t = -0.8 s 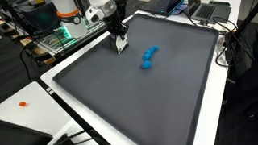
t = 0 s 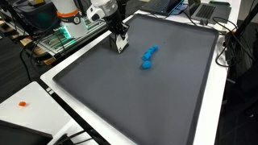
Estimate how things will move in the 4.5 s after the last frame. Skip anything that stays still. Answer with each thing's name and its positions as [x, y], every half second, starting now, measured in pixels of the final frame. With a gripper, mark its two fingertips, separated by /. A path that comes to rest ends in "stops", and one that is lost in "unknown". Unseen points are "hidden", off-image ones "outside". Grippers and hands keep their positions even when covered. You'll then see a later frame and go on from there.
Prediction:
gripper: [123, 39]/[124, 39] [123, 38]/[124, 38] [122, 38]/[123, 38] [122, 38]/[123, 38] [123, 39]/[123, 39] [123, 40]/[123, 40] [118, 39]/[125, 40] [111, 32]/[126, 32] [113, 16]/[132, 12] [127, 8]/[142, 1]

